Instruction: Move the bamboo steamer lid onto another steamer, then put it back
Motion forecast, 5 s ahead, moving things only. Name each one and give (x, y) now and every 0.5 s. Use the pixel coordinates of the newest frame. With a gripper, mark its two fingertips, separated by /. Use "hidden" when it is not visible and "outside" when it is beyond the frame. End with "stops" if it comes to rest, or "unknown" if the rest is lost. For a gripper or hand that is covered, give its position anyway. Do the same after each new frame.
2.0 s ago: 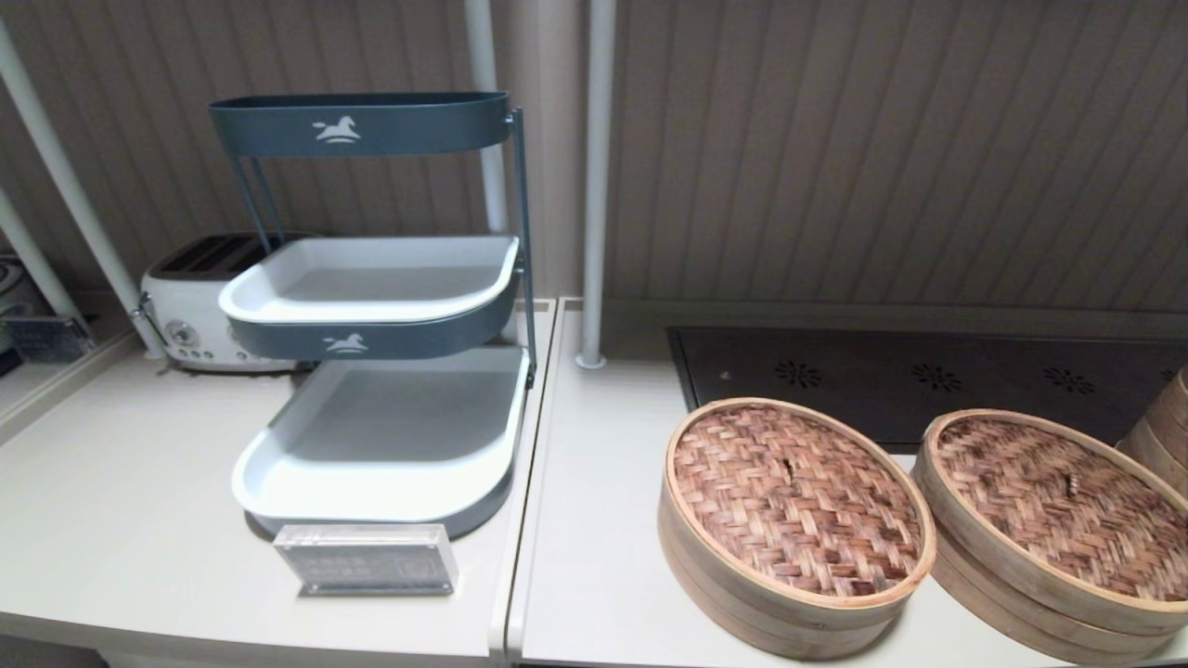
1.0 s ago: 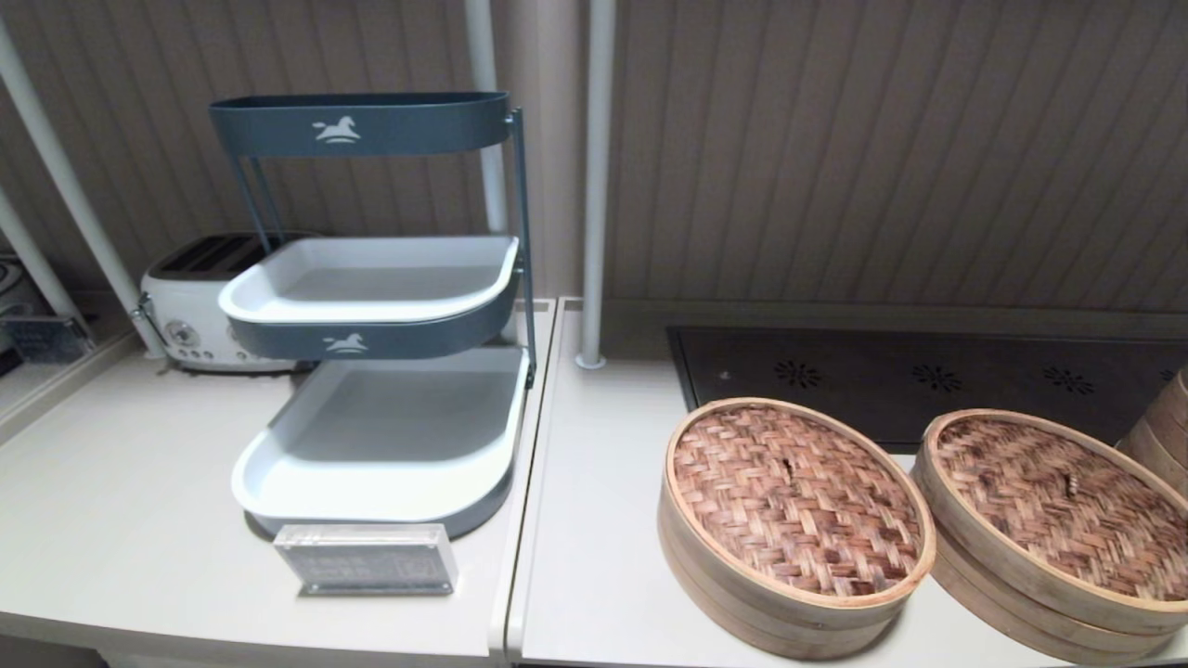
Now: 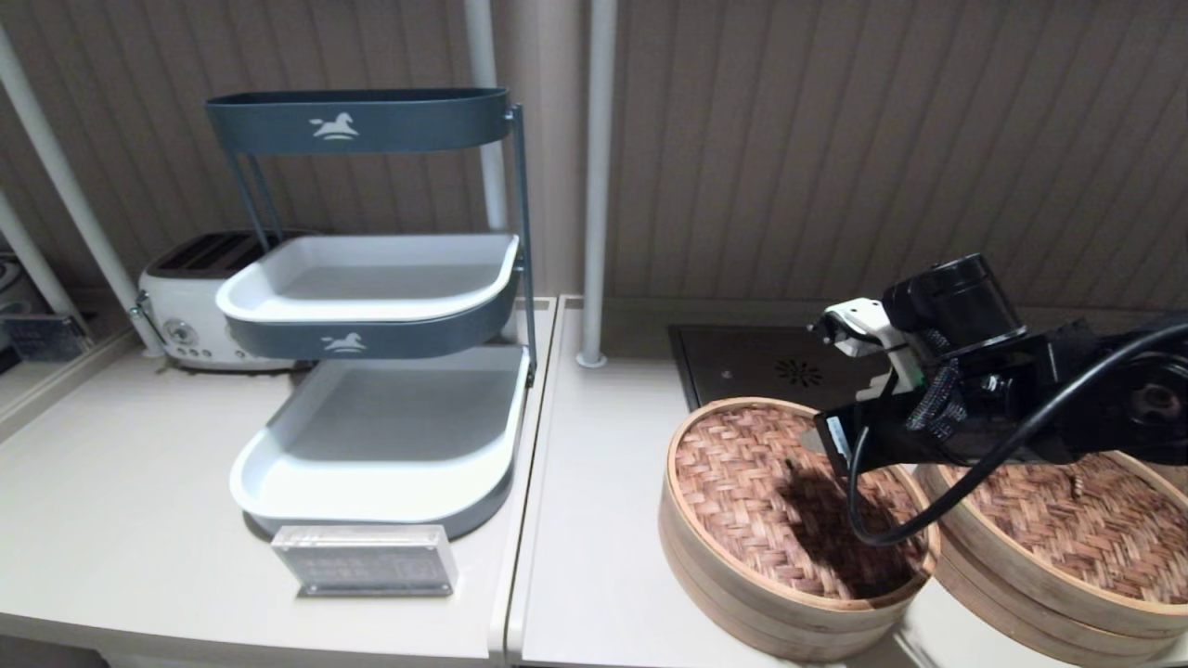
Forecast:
woven bamboo steamer lid: (800, 510) (800, 510) (800, 510) (800, 510) (800, 510) (804, 503) (806, 499) (815, 485) (830, 474) (842, 459) (849, 444)
robot's right gripper: (804, 443)/(847, 428) (751, 452)/(821, 439) (743, 466)/(822, 452) (767, 472)/(801, 466) (784, 474)/(787, 473) (787, 443)/(791, 443) (793, 443)/(796, 443) (807, 431)/(810, 430) (820, 416)/(823, 415) (853, 405)/(856, 404) (857, 391)/(860, 390)

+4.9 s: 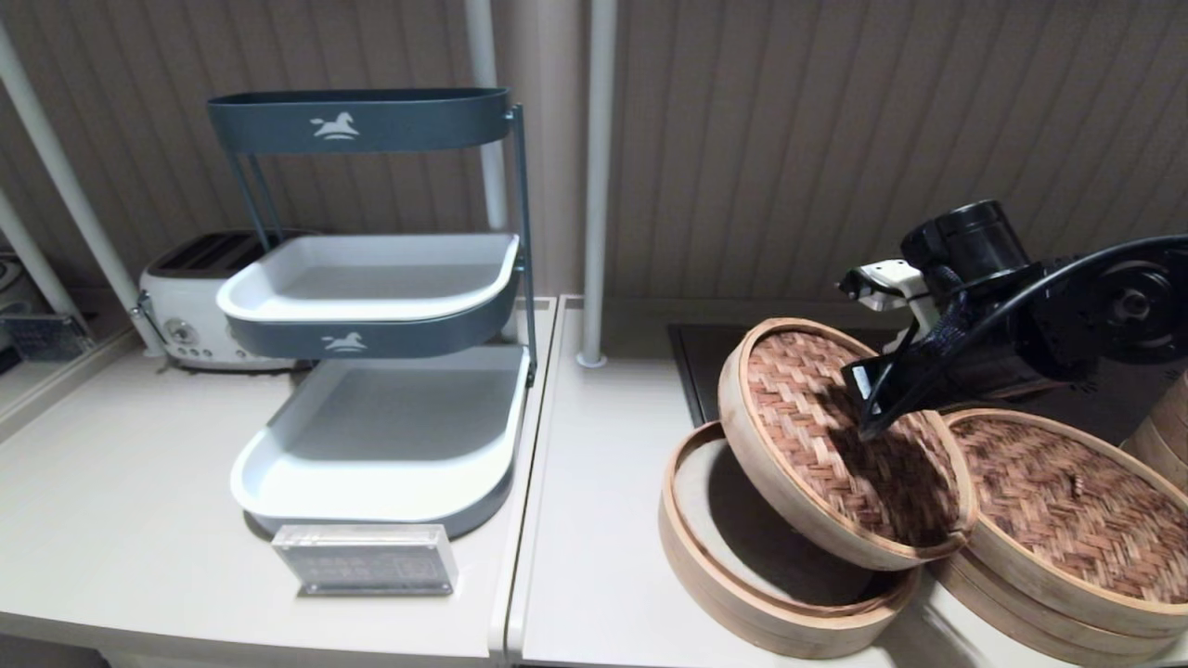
woven bamboo steamer lid: (846, 445) (857, 440) (868, 435) (911, 436) (964, 440) (1008, 450) (1056, 473) (1066, 477) (1071, 479) (1086, 491) (1101, 490)
robot's right gripper: (859, 394)/(863, 393) (853, 383)/(856, 382) (861, 378)/(864, 378) (907, 380)/(910, 379) (961, 378)/(965, 376) (1010, 392)/(1014, 391) (1053, 414)/(1056, 414) (1064, 422)/(1067, 422) (1067, 421)/(1071, 420) (1085, 439)/(1089, 438) (1099, 435)/(1102, 434)

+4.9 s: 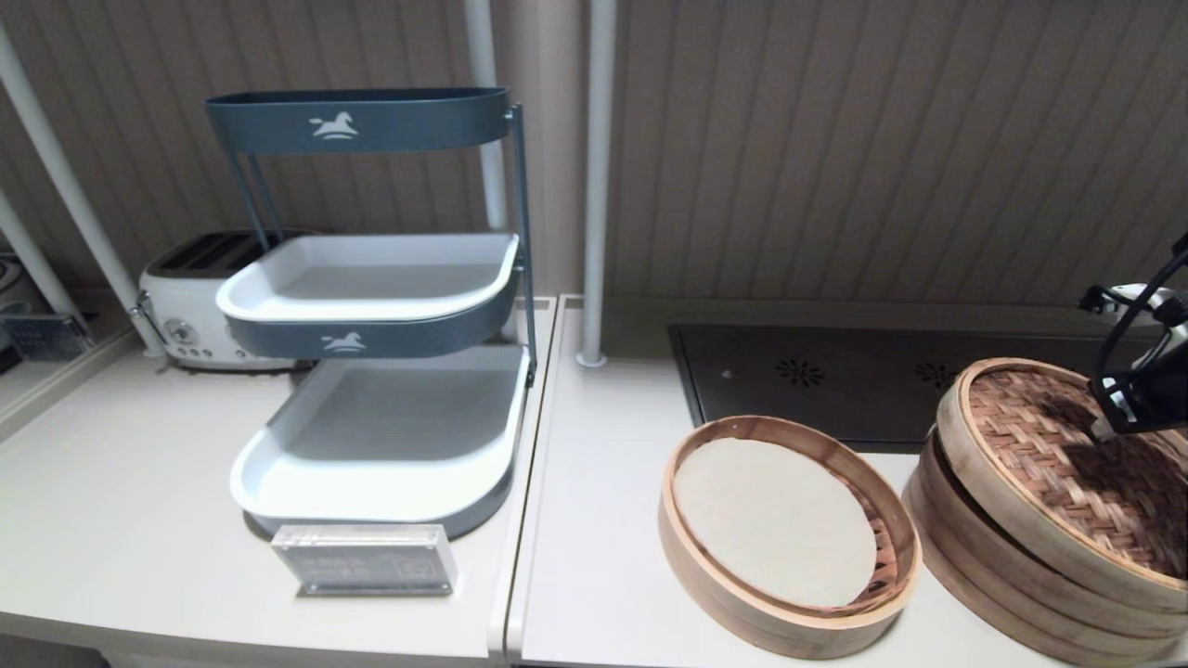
woven bamboo steamer lid: (1099, 488) (1106, 495) (1106, 499) (1106, 502) (1101, 504) (1095, 506) stops
robot's right gripper: (1098, 434)/(1102, 433) (1107, 437)/(1111, 436) (1118, 446)/(1122, 446) (1107, 442)/(1111, 442) (1091, 441)/(1095, 440) (1091, 443)/(1095, 443) (1091, 442)/(1095, 441) (1093, 443)/(1097, 443) (1093, 446)/(1096, 446) (1068, 447)/(1121, 442) (1089, 421)/(1181, 411)

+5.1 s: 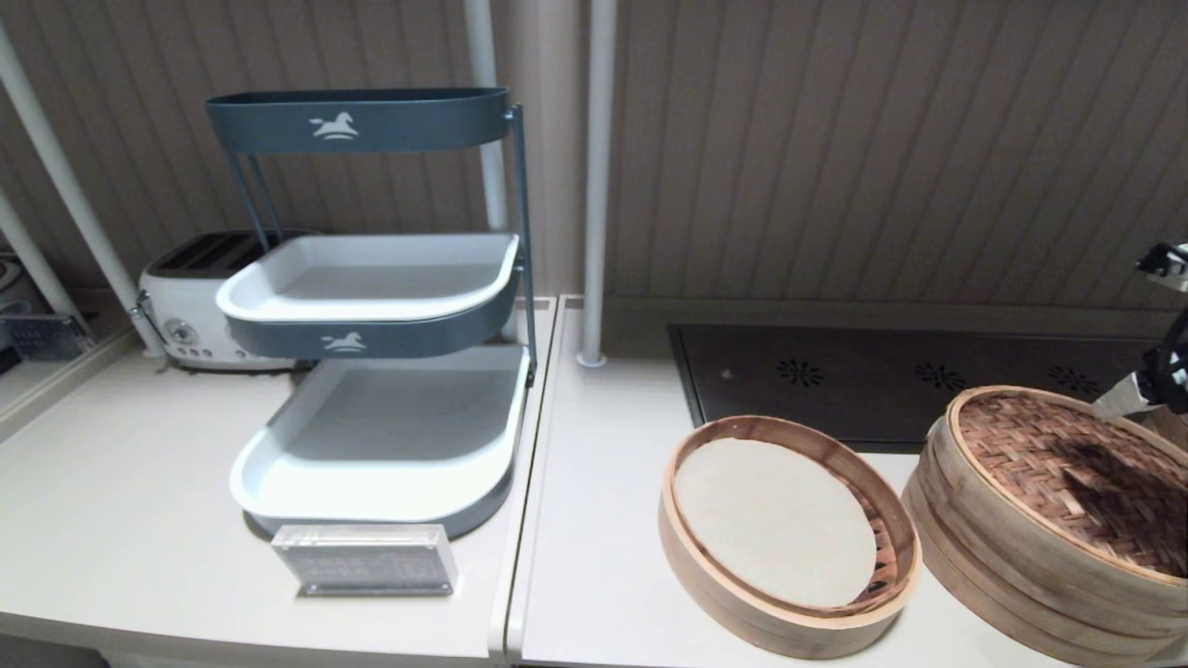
robot's right gripper: (1097, 416)/outside outside outside outside outside outside outside outside stops

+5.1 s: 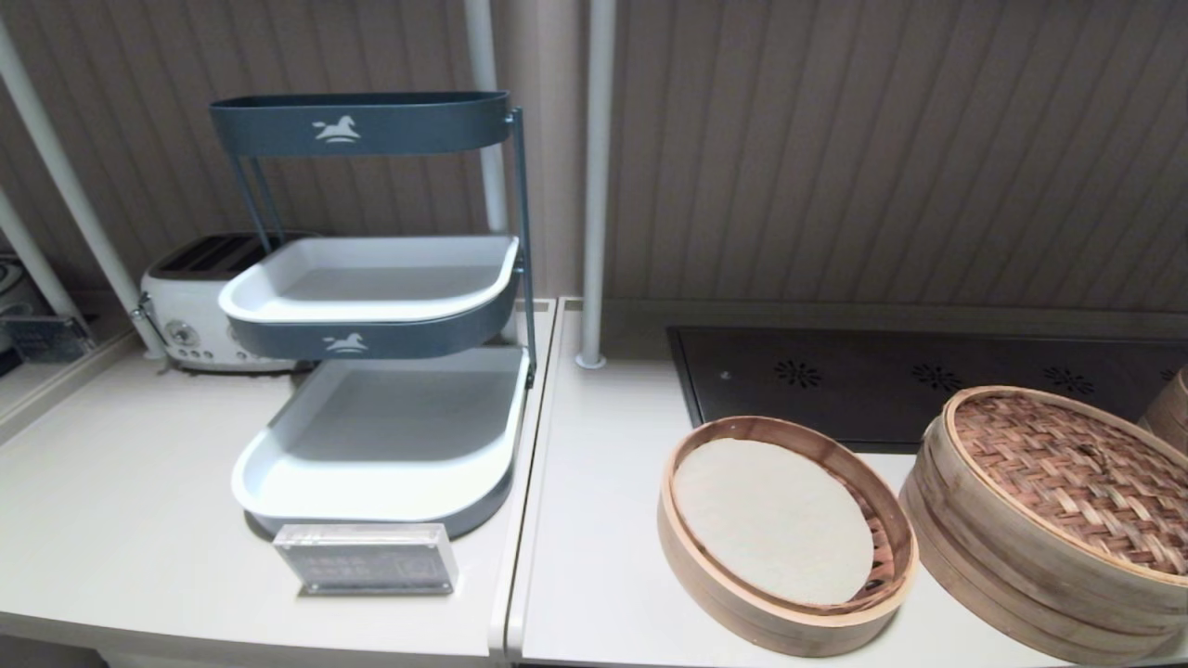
robot's right gripper: outside outside outside outside outside outside (1169, 410)/(1174, 411) (1117, 451)/(1178, 465) (1079, 462)/(1171, 486) (1072, 450)/(1174, 476) (1070, 451)/(1178, 474)

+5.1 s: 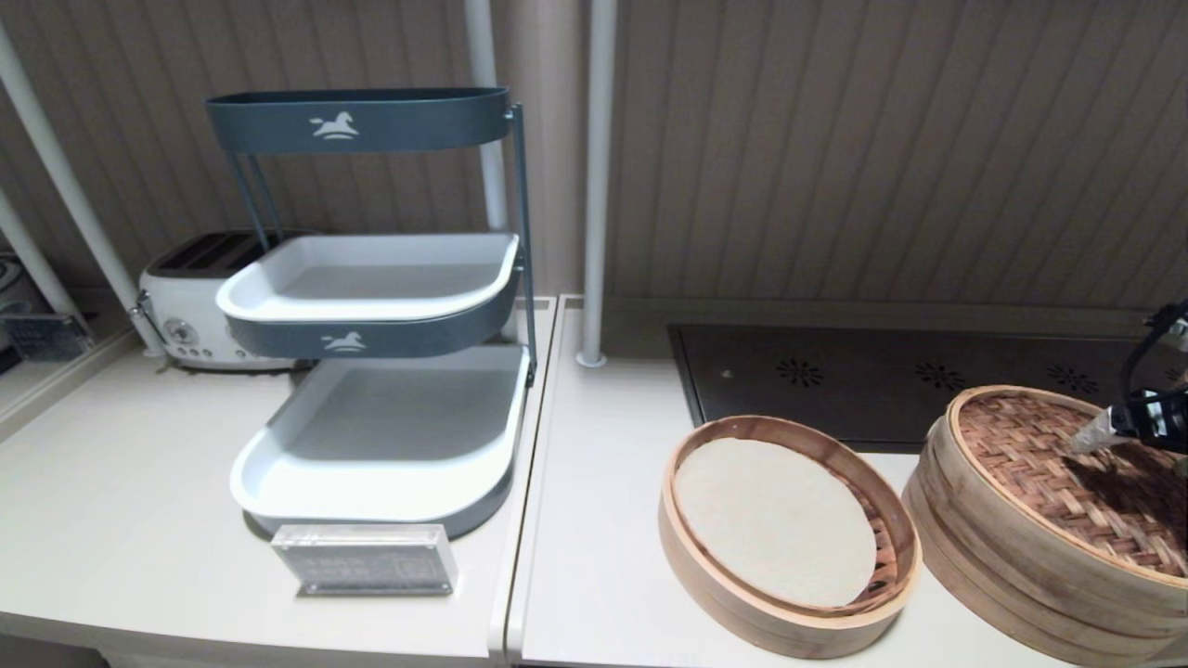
woven bamboo steamer lid: (1088, 510) (1088, 510) (1088, 510) (1088, 510) (1088, 510) (1097, 505) (1113, 494) (1101, 479) (1053, 462) (1005, 446) (976, 436)
robot's right gripper: (1070, 452)/(1180, 474) (1064, 461)/(1177, 479) (1074, 463)/(1160, 477) (1111, 478)/(1115, 478) (1110, 477)/(1114, 478) (1115, 462)/(1119, 463) (1122, 443)/(1127, 444) (1122, 427)/(1126, 428) (1072, 403)/(1076, 404) (997, 389)/(1001, 389) (936, 381)/(940, 381)

